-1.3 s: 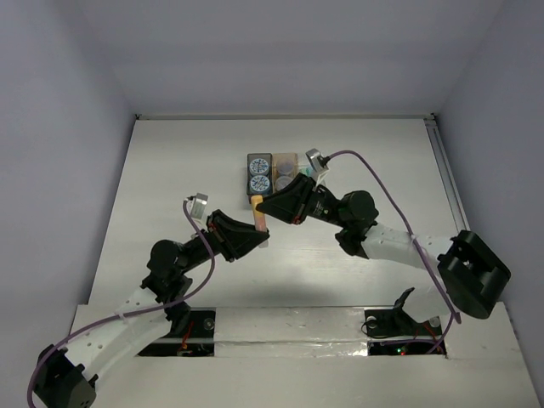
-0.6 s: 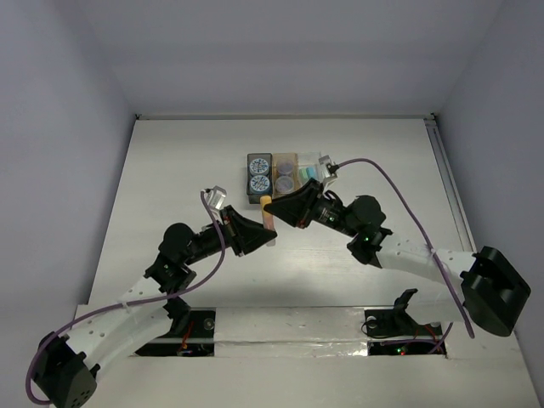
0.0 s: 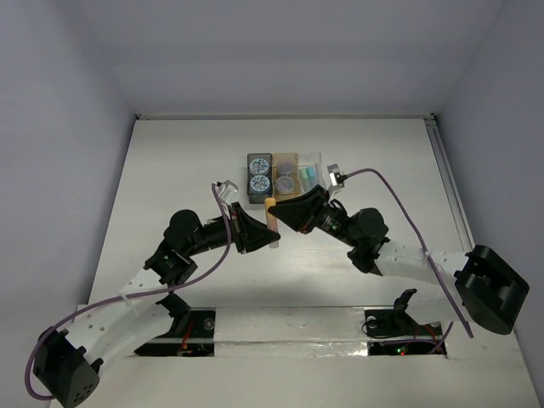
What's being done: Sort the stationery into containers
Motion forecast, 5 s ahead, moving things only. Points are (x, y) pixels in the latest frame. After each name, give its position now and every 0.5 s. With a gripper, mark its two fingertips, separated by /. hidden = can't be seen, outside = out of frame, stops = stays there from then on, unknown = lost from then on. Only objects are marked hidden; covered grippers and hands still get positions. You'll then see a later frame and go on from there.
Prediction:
orange highlighter: (272, 223) (272, 219) (270, 217) (252, 165) (236, 154) (238, 181) (245, 213) (249, 218) (255, 222) (257, 223) (259, 218)
robot's left gripper: (278, 230)/(279, 232) (276, 227)/(278, 229) (274, 224)/(276, 226) (269, 210)/(271, 211) (235, 155)/(237, 158) (247, 205)/(248, 207) (250, 219)/(250, 221) (254, 225)/(255, 227) (260, 230)/(260, 232) stops
robot's right gripper: (267, 214)/(267, 211) (269, 210)/(270, 208) (269, 209)/(270, 207) (272, 214)/(273, 212) (286, 293)/(286, 293) (273, 249)/(283, 228) (262, 228)/(273, 208) (253, 214)/(262, 193) (247, 208)/(254, 192) (247, 204)/(250, 197) (247, 201)/(249, 196)

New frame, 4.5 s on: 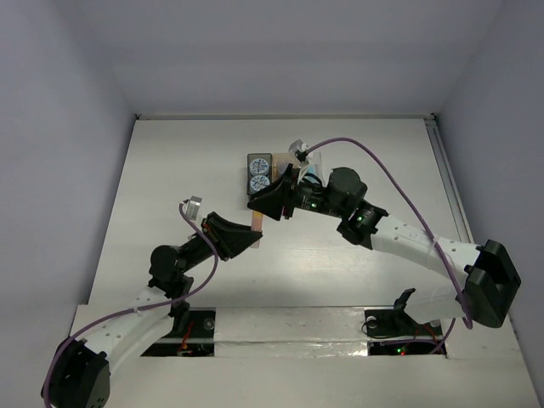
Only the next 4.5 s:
orange highlighter: (257, 223) (259, 218) (262, 216) (263, 214) (262, 215) (292, 178) (316, 158) (314, 169) (310, 176) (309, 178)
robot's left gripper: (261, 230)/(261, 232) (261, 227)/(262, 229) (265, 220)/(266, 222) (267, 218)/(267, 220) (265, 223)/(265, 226) (252, 223)/(261, 235) (245, 226)/(257, 235) (245, 225)/(258, 234) (241, 217)/(256, 227) (196, 178)/(221, 193)
robot's right gripper: (247, 204)/(250, 197) (247, 201)/(249, 196) (252, 196)/(253, 192) (251, 214)/(255, 206) (249, 215)/(251, 212) (284, 168)/(288, 168) (308, 169)/(312, 169) (305, 171)/(314, 171) (308, 160)/(329, 161) (398, 170)/(420, 162)

